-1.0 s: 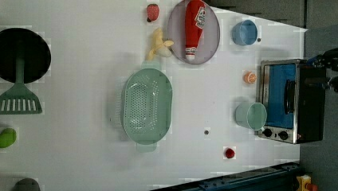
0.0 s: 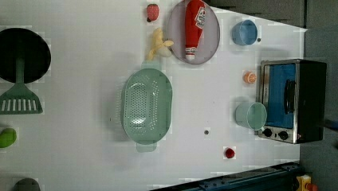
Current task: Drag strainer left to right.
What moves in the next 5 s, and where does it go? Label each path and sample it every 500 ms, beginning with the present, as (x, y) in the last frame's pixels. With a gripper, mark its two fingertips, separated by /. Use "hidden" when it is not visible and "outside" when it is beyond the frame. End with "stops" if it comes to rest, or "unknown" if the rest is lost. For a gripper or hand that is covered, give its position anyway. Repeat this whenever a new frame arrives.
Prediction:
green oval strainer: (147, 106) (147, 106) (147, 106) (147, 106) (148, 106) (153, 110) (165, 108) (180, 104) (193, 101) (204, 99) (217, 100)
black robot gripper: outside (194, 123)/(206, 146) (156, 110)/(168, 136) (147, 101)/(156, 127) (144, 95)/(150, 120) (152, 101)/(158, 124) (166, 97)/(170, 121) (181, 93)/(184, 116) (194, 90)/(196, 113) (204, 90)/(206, 111) (215, 91)/(217, 112)

